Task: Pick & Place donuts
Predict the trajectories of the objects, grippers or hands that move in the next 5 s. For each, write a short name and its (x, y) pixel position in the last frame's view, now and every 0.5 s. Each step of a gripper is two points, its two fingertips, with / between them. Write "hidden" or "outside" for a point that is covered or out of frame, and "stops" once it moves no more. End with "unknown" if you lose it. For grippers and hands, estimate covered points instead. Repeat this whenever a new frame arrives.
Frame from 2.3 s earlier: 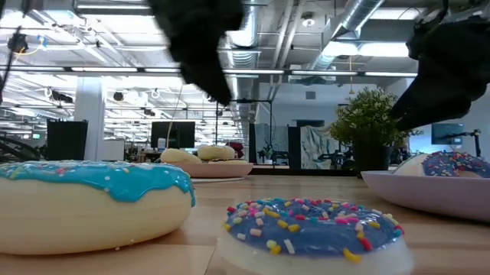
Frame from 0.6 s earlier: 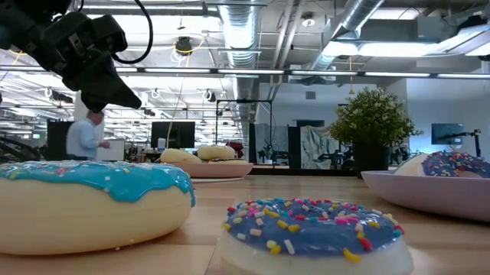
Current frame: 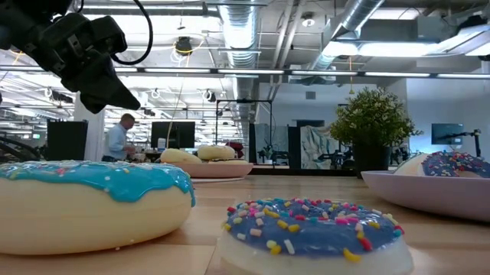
plain-sided beige donut: hidden hidden (485, 103) (375, 112) (264, 121) (178, 129) (186, 138) (187, 142) stops
robot's left gripper: (139, 106)/(139, 106) (139, 106)/(139, 106) (139, 106)/(139, 106) (140, 103)/(140, 103) (128, 118)/(128, 118) (122, 121)/(121, 121) (121, 123)/(121, 123) stops
robot's right gripper: outside outside outside (287, 60)/(288, 64) (185, 85)/(188, 87) (171, 127)/(174, 128) (179, 134)/(183, 134) (182, 138)/(188, 139) (179, 138)/(190, 139) (182, 131)/(194, 133) (206, 117)/(213, 120)

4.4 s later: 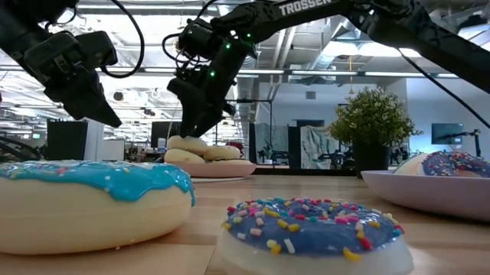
dark blue frosted sprinkle donut: (315, 243) (315, 243) (315, 243) (315, 243) (315, 243) (315, 243) (315, 243) (315, 243) (315, 243) (320, 245) (328, 203)
robot's left gripper: (120, 125)/(120, 125) (120, 126)/(120, 125) (117, 127)/(117, 127) (139, 112)/(139, 112) (187, 105)/(187, 105) (226, 112)/(227, 106) (241, 78)/(239, 64) (297, 121)/(292, 110) (320, 200)/(310, 203) (330, 245)/(327, 273) (334, 225)/(334, 226)
robot's right gripper: (182, 136)/(193, 137) (199, 119)/(207, 122) (233, 116)/(237, 119) (354, 106)/(355, 111) (417, 127)/(414, 132) (438, 122)/(431, 127) (447, 120)/(439, 126) (446, 118)/(438, 125) (445, 117)/(438, 124) stops

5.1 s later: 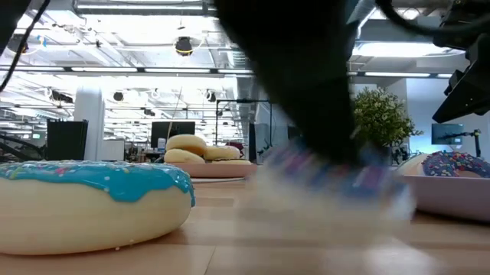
dark blue frosted sprinkle donut: (329, 192) (487, 89) (482, 141) hidden hidden hidden hidden hidden hidden hidden hidden
robot's left gripper: (345, 185)/(345, 185) outside outside (437, 122)/(460, 115) (255, 55)/(255, 55) (159, 60)/(159, 60) (164, 64)/(164, 64) (171, 60)/(171, 60) (198, 61)/(198, 61) (209, 65)/(209, 65) (188, 90)/(189, 86)
robot's right gripper: (444, 113)/(437, 121) (445, 116)/(438, 123) (446, 118)/(439, 125) (445, 117)/(439, 124) (444, 116)/(438, 123) (388, 112)/(387, 115) (366, 108)/(366, 108) (370, 94)/(370, 94) (386, 76)/(386, 76) stops

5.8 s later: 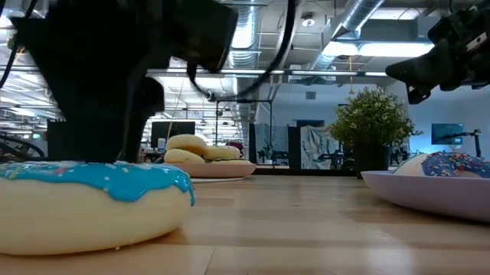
light blue frosted donut: (86, 206) (86, 196) (149, 77) (205, 101) (208, 147) (211, 147) (212, 143) (214, 137) (213, 138) (214, 143) (217, 153)
robot's left gripper: (120, 189)/(101, 187) (111, 204)/(99, 204) (152, 90)/(152, 89) (203, 102)/(203, 101) (205, 146)/(206, 146) (208, 145)/(208, 145) (206, 144)/(209, 145) (208, 135)/(212, 136) (206, 135)/(210, 137) (209, 136)/(214, 138) (207, 135)/(214, 138)

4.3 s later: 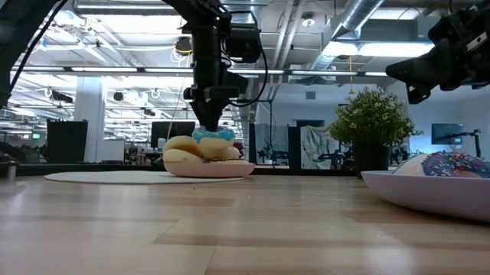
light blue frosted donut: (214, 139) (216, 149) (217, 153) stops
robot's left gripper: (208, 135)/(212, 137) (208, 137)/(215, 138) (210, 132)/(219, 134) (203, 97)/(208, 101) (171, 109)/(172, 109) (141, 117)/(141, 117) (169, 106)/(169, 106) (174, 112)/(174, 112) (139, 90)/(139, 89) (127, 64)/(127, 64) (128, 67)/(128, 66)
robot's right gripper: (386, 75)/(386, 75) (386, 75)/(386, 75) (386, 75)/(386, 75) (386, 75)/(386, 75) (386, 75)/(386, 75) (396, 97)/(396, 97) (398, 102)/(398, 102) stops

